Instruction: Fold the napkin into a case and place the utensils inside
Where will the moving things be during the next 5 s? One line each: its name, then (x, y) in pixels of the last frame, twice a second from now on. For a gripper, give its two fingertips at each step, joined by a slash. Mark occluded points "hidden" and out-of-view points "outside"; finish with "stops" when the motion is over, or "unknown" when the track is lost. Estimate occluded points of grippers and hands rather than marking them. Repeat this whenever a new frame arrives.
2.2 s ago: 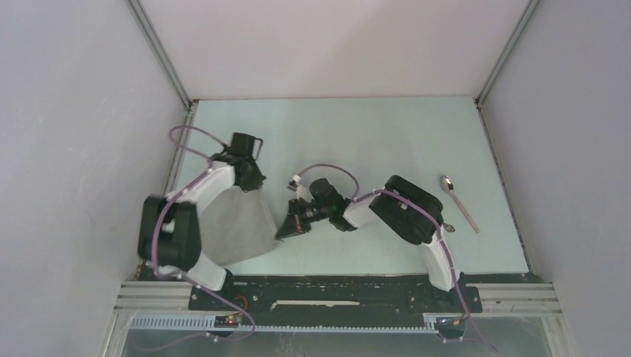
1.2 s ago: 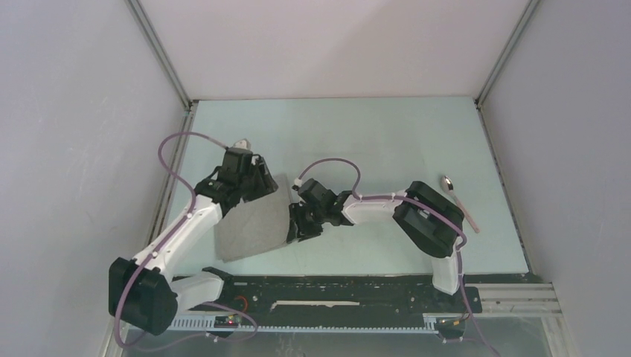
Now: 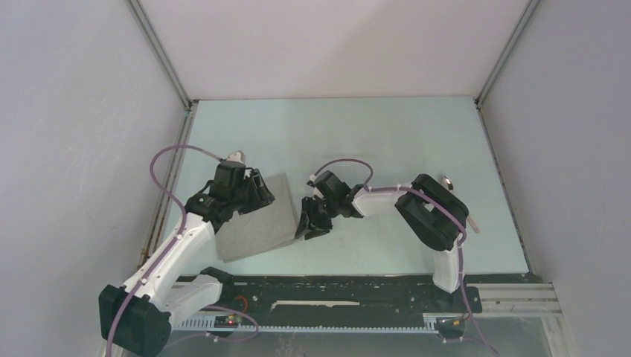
grey cloth napkin: (256, 218) (264, 218) (294, 218) (295, 218) (295, 218) (299, 215) (297, 213) stops
robot's left gripper: (258, 203)/(273, 197) (258, 203)/(273, 197) (259, 208)/(267, 201) (256, 201)/(257, 200) (248, 204)/(248, 203) (226, 187)/(235, 177) (201, 194)/(215, 181) (200, 199)/(214, 187) (198, 201)/(213, 188) (199, 201)/(217, 187) (240, 221)/(251, 201)
robot's right gripper: (296, 237)/(305, 238) (313, 232)/(313, 232) (349, 218)/(360, 218) (299, 165)/(310, 167) (294, 171)/(302, 176) (297, 191)/(318, 183) (272, 267)/(287, 255) (273, 260)/(288, 249) (276, 258)/(289, 248) (287, 248)/(287, 248) (293, 238)/(293, 238)

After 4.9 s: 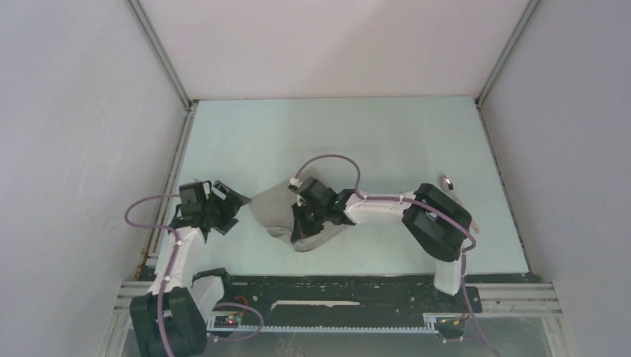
grey cloth napkin: (299, 209) (300, 208) (301, 208) (301, 207) (301, 207) (305, 208) (310, 209) (314, 207) (315, 206) stops
robot's left gripper: (237, 219)/(248, 200) (248, 221)/(255, 200) (255, 215)/(261, 197) (257, 213)/(264, 197) (257, 212)/(261, 204) (264, 207)/(264, 207) (285, 191)/(285, 191) (291, 188)/(291, 188) (292, 189)/(292, 189) (296, 183)/(296, 183) (298, 185)/(298, 185)
robot's right gripper: (293, 241)/(293, 241) (292, 239)/(292, 239) (292, 236)/(292, 236) (292, 235)/(292, 235) (292, 233)/(292, 233) (304, 241)/(304, 241) (321, 236)/(321, 236) (325, 234)/(325, 234) (330, 230)/(330, 230) (331, 229)/(331, 229) (333, 225)/(340, 225)

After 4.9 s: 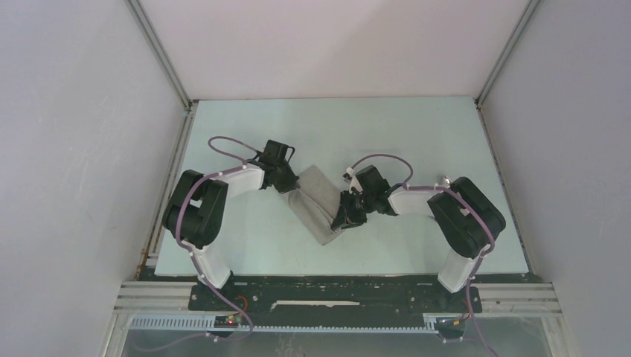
robot's left gripper: (298, 185)/(298, 185) (298, 184)/(298, 184) (296, 186)/(302, 182) (284, 166)/(290, 161) (297, 180)/(297, 180) (296, 180)/(296, 180) (296, 180)/(296, 180) (296, 180)/(296, 180) (295, 180)/(296, 180) (297, 170)/(307, 164) (298, 210)/(311, 208)
robot's right gripper: (333, 226)/(336, 227) (318, 216)/(333, 211) (328, 221)/(338, 217) (329, 218)/(342, 213) (299, 227)/(308, 226) (318, 227)/(326, 228) (279, 194)/(284, 197) (300, 219)/(305, 222) (333, 238)/(343, 240) (347, 191)/(362, 196) (346, 224)/(349, 225)

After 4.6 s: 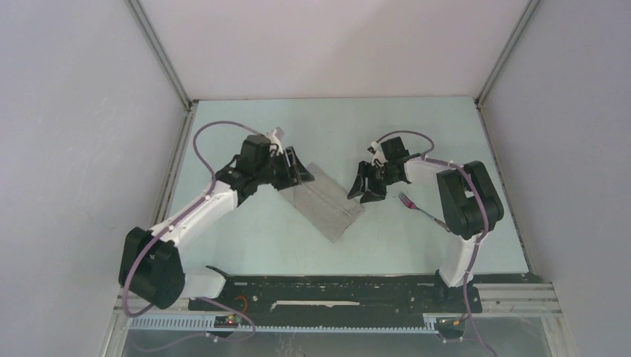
grey cloth napkin: (321, 201) (318, 219) stops
robot's left gripper: (302, 182)/(313, 178) (300, 215)/(316, 214) (338, 242)/(356, 248) (329, 250)/(343, 256) (331, 254)/(331, 254) (326, 242)/(326, 242) (326, 246)/(326, 246) (333, 247)/(333, 247) (356, 239)/(356, 239) (346, 246)/(346, 246) (333, 249)/(333, 249)
robot's right gripper: (349, 197)/(360, 201) (332, 245)/(341, 247) (382, 212)/(399, 222) (382, 221)/(398, 230) (368, 221)/(384, 231) (336, 215)/(348, 227) (330, 204)/(337, 215) (337, 200)/(338, 202) (347, 191)/(347, 191) (341, 194)/(341, 194) (318, 199)/(318, 199)

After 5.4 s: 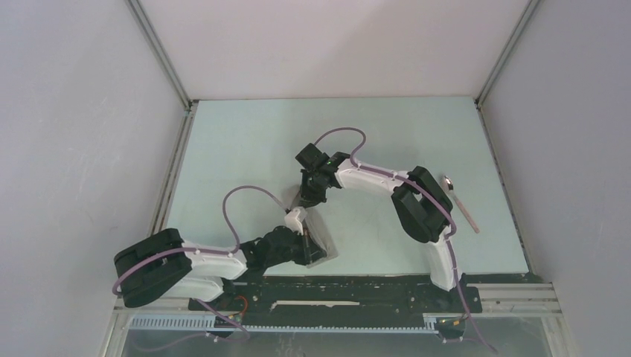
grey cloth napkin: (309, 225) (308, 225) (306, 226) (303, 227) (299, 226) stops
robot's left gripper: (326, 252)/(326, 252) (306, 249)/(314, 248) (291, 246)/(295, 244) (297, 243)/(300, 242) (272, 238)/(282, 234) (265, 210)/(269, 207) (234, 206)/(238, 202) (241, 214)/(244, 211) (250, 220)/(252, 216) (252, 220)/(258, 213) (252, 220)/(260, 212)
robot's right gripper: (303, 206)/(303, 206) (301, 206)/(301, 206) (298, 207)/(298, 207) (291, 212)/(291, 212) (287, 213)/(287, 213) (282, 214)/(282, 214) (279, 214)/(280, 213) (269, 225)/(281, 213) (267, 207)/(281, 198) (266, 205)/(280, 198) (277, 200)/(291, 197)

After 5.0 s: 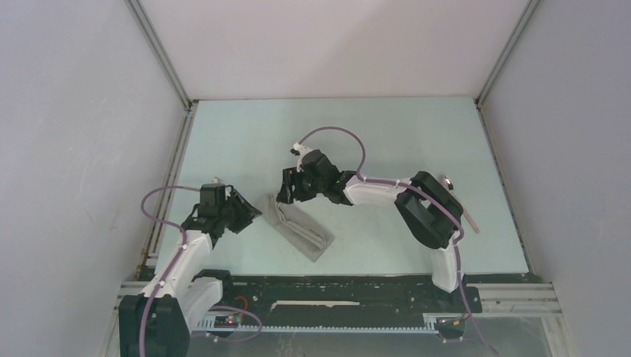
robot's left gripper: (252, 220)/(260, 212) (255, 215)/(261, 209) (256, 213)/(263, 207) (262, 206)/(268, 204) stops
robot's right gripper: (277, 199)/(291, 196) (274, 204)/(285, 201) (275, 204)/(279, 203) (277, 204)/(277, 204) (277, 204)/(277, 204) (276, 204)/(276, 204) (275, 204)/(275, 204) (269, 212)/(269, 212) (270, 214)/(270, 214) (269, 213)/(275, 211) (268, 209)/(268, 209)

